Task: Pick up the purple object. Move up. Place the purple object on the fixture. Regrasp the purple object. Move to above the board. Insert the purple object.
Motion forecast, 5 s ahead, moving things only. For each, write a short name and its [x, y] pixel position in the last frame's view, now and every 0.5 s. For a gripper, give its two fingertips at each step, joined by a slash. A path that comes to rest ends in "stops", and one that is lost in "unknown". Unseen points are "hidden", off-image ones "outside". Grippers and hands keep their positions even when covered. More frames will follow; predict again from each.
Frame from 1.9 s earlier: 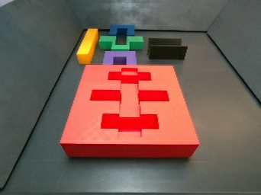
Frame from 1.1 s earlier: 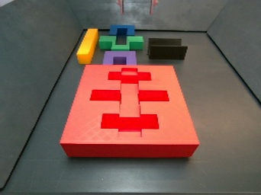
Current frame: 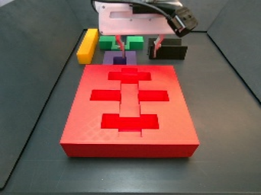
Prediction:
purple U-shaped block: [119, 61] [119, 61] [119, 61] [119, 61] [120, 61] [121, 60] [121, 60] [121, 51] [132, 41] [148, 32] [161, 21]
gripper: [152, 56]/[124, 57] [147, 64]/[119, 64] [146, 68]/[118, 68] [140, 70]/[123, 70] [139, 69]/[127, 69] [139, 67]/[127, 67] [140, 68]/[127, 68] [140, 54]/[127, 54] [147, 49]/[134, 49] [167, 34]/[152, 35] [184, 15]/[168, 16]

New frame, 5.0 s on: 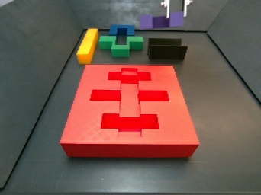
purple U-shaped block: [161, 21] [170, 14] [174, 16] [172, 25] [172, 32] [172, 37] [171, 39] [170, 41] stops
gripper: [184, 15]/[168, 16] [194, 5]/[178, 6] [196, 6]/[181, 7] [191, 16]/[178, 17] [193, 25]/[181, 26] [193, 32]/[181, 32] [192, 33]/[181, 33] [194, 35]/[173, 35] [198, 35]/[172, 35] [202, 31]/[176, 31] [206, 33]/[179, 33]

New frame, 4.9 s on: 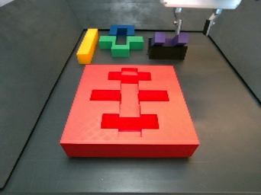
purple U-shaped block: [169, 41] [169, 41] [169, 41] [169, 41] [169, 41] [169, 41] [169, 41] [172, 39] [175, 38] stops
gripper: [206, 33]/[179, 33] [210, 33]/[182, 35] [213, 31]/[184, 33] [216, 22]/[185, 24] [211, 32]/[182, 32] [207, 34]/[179, 35] [202, 37]/[175, 37] [200, 40]/[173, 40] [195, 39]/[178, 39] [194, 37]/[182, 37] [193, 38]/[181, 38]

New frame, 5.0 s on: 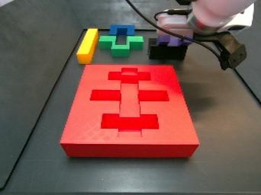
purple U-shaped block: [175, 37] [176, 33] [180, 13] hidden hidden [108, 0] [103, 0] [113, 17] [134, 47] [142, 76] [137, 93]
gripper: [193, 38]/[181, 38] [193, 39]/[181, 38] [204, 0]/[190, 0] outside outside outside outside outside [179, 8]/[149, 9] [180, 70]/[154, 70] [173, 78]/[148, 79]

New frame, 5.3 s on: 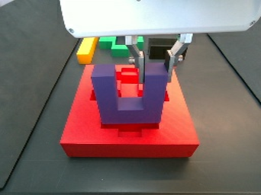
purple U-shaped block: [130, 92] [129, 95] [127, 98] [127, 99] [128, 98] [129, 98] [129, 99] [130, 100] [130, 100] [129, 103] [128, 107]
gripper: [166, 77]/[141, 79] [165, 80]/[140, 81] [161, 84]/[136, 85] [161, 85]/[136, 86] [163, 84]/[138, 86] [164, 82]/[139, 84] [163, 84]/[139, 86] [165, 85]/[140, 87] [165, 86]/[140, 87] [163, 89]/[139, 90] [161, 100]/[138, 100]

